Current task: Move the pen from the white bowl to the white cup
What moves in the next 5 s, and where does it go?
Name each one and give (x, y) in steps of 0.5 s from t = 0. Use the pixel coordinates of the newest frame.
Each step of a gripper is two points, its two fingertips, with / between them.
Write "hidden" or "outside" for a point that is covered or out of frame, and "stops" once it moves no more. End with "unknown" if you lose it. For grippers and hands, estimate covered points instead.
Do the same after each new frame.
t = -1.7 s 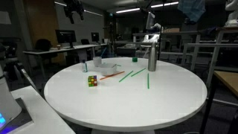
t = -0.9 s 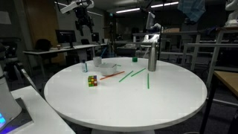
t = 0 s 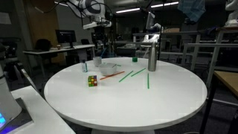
gripper: (105, 49)/(97, 49) (105, 49)/(97, 49) (107, 49)/(99, 49) (110, 50)/(105, 49) (109, 53)/(107, 52) (109, 56)/(108, 54) (110, 59)/(108, 57) (112, 62)/(109, 59) (114, 63)/(110, 60) (114, 64)/(110, 62) (112, 65)/(108, 63)

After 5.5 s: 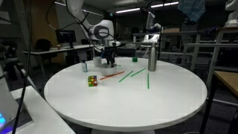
dark pen: (111, 68) (111, 68) (111, 68) (111, 68) (112, 68) (113, 66) (115, 61) (113, 57) (109, 55) (107, 53) (105, 52)
gripper: (112, 68)/(109, 65) (113, 69)/(109, 66) (113, 69)/(109, 66) (112, 70)/(110, 68) (111, 70)/(111, 69) (113, 67)/(113, 66) (115, 61)/(115, 61) (114, 58)/(114, 57) (110, 55)/(110, 55) (106, 55)/(105, 55) (105, 53)/(105, 52)

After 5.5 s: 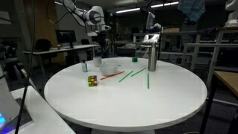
dark pen: (104, 51) (103, 50) (100, 51) (100, 53) (99, 55) (99, 56) (99, 54) (100, 52) (101, 50) stops
gripper: (105, 51)/(105, 51) (104, 50)/(103, 50) (102, 49)/(101, 49) (100, 50)/(99, 50) (100, 52)/(99, 52) (101, 53)/(100, 53) (102, 54)/(102, 54) (102, 51)/(102, 50) (102, 48)/(101, 48) (103, 49)/(103, 49) (105, 50)/(104, 50)

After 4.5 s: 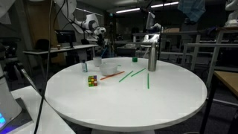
dark pen: (102, 51) (102, 51) (102, 52) (101, 53) (100, 54) (98, 55) (98, 56) (98, 56) (100, 57) stops
gripper: (104, 49)/(103, 49) (105, 50)/(104, 50) (104, 50)/(103, 50) (103, 51)/(102, 51) (102, 49)/(101, 49) (100, 51)/(99, 51) (99, 52)/(98, 52) (99, 51)/(98, 51) (102, 54)/(101, 54) (103, 54)/(102, 54) (104, 54)/(100, 53)

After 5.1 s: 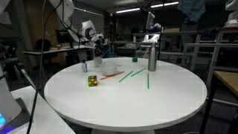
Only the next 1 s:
gripper: (104, 54)/(99, 53) (106, 52)/(100, 51) (103, 46)/(97, 45)

